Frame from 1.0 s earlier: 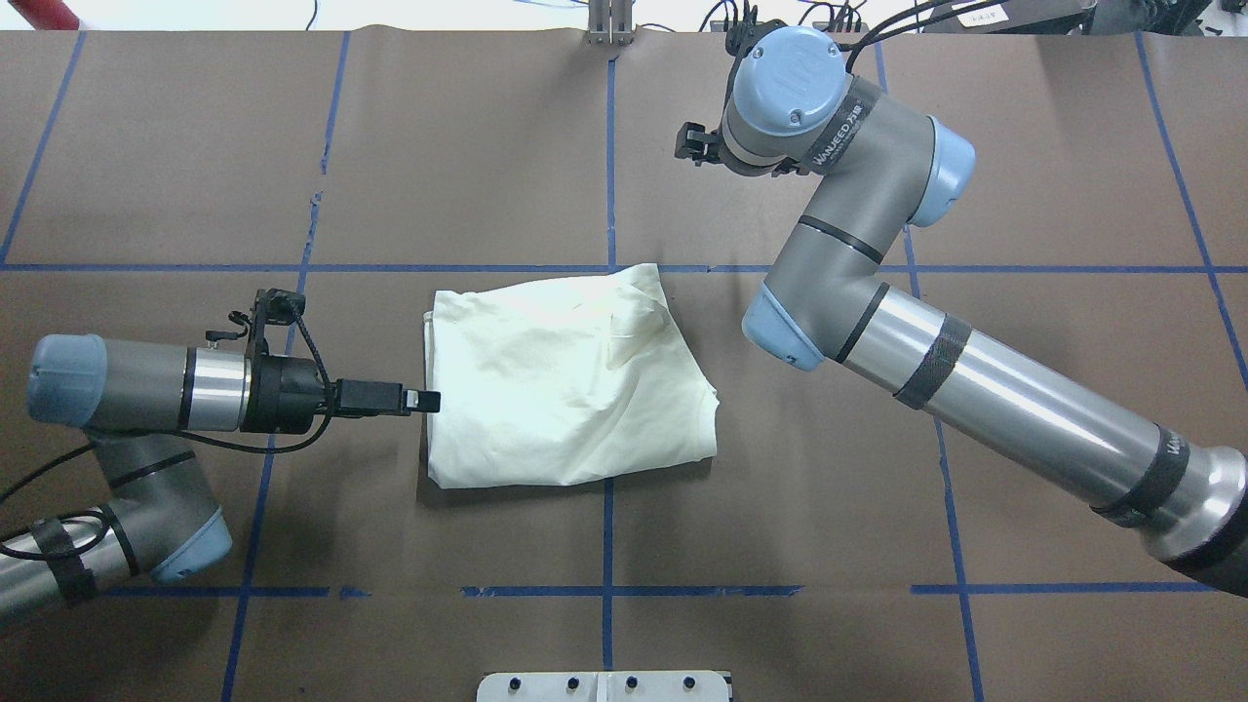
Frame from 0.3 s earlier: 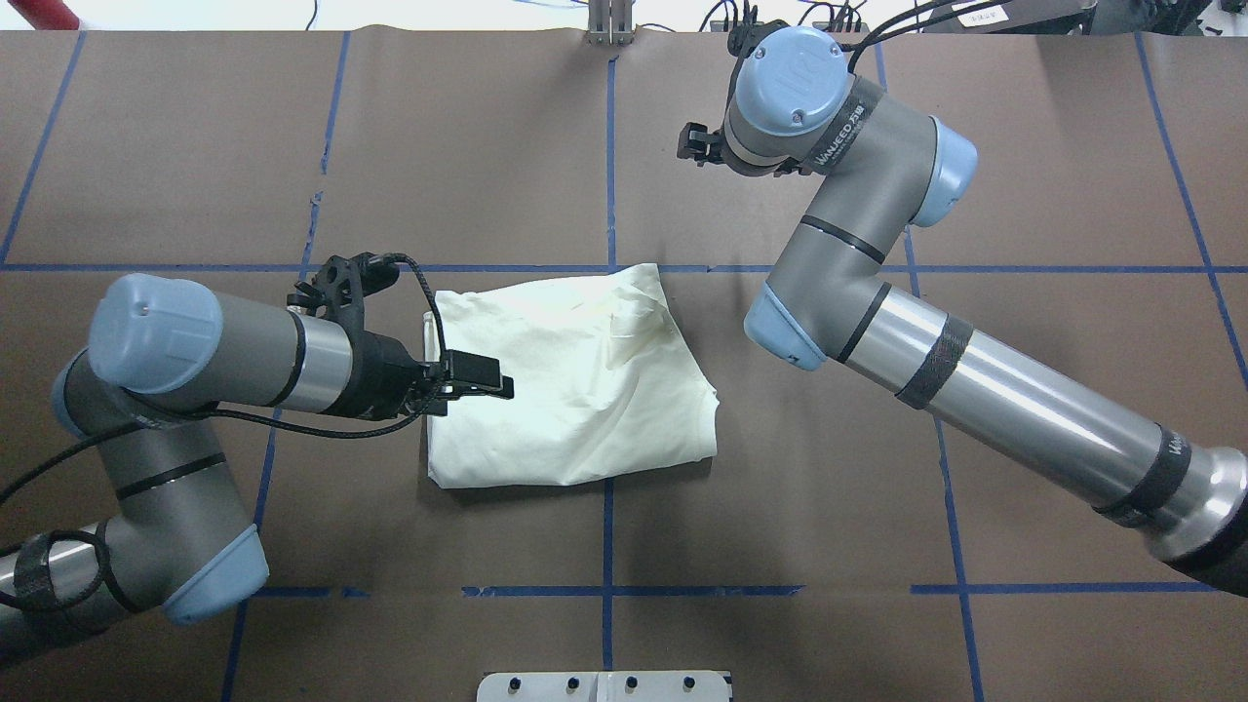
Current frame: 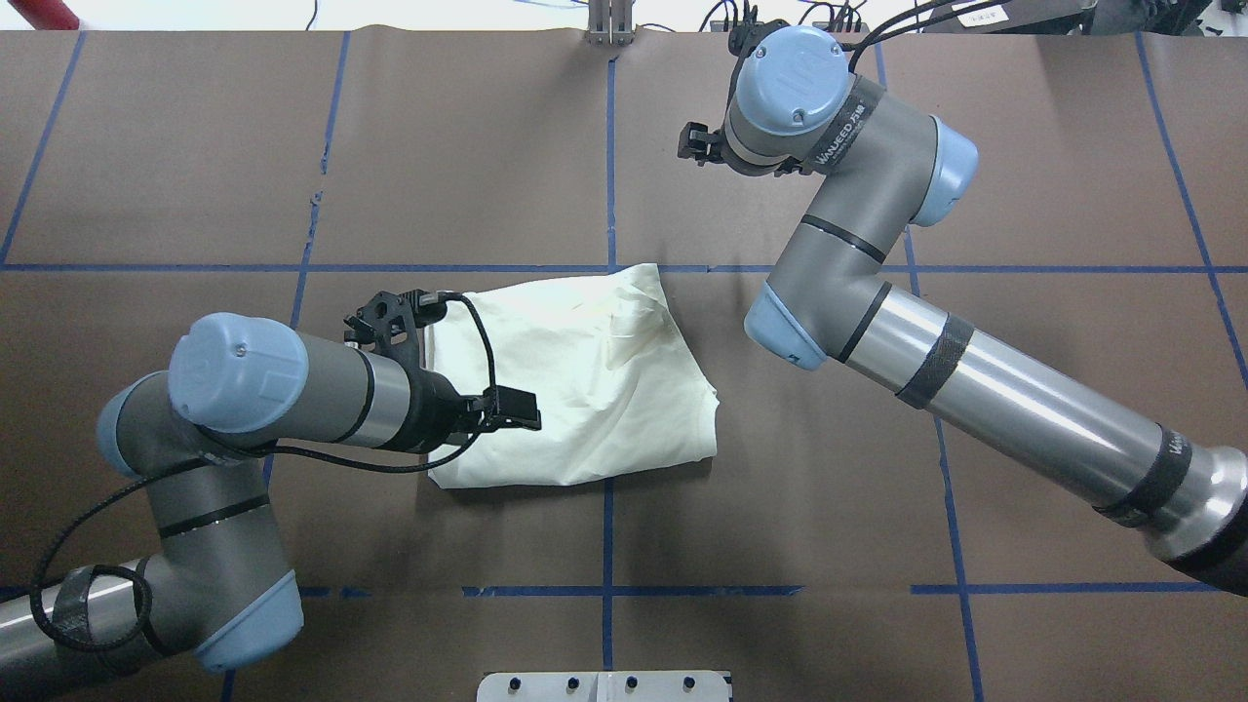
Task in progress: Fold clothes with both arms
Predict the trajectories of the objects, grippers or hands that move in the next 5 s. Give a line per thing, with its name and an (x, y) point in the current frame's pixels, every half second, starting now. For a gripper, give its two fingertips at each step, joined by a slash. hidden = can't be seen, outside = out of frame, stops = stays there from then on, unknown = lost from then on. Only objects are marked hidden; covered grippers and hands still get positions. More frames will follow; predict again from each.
robot's left gripper: (469, 433)/(534, 419) (459, 449)/(527, 437) (442, 455)/(510, 446) (445, 473)/(513, 466) (429, 440)/(501, 437) (326, 312)/(406, 322) (107, 178)/(190, 210) outside outside outside outside
robot's right gripper: (704, 159)/(774, 169) (705, 159)/(774, 168) (705, 159)/(774, 168) (705, 159)/(775, 169) (711, 160)/(781, 169) (814, 133)/(889, 131) (1053, 108)/(1130, 91) outside outside outside outside

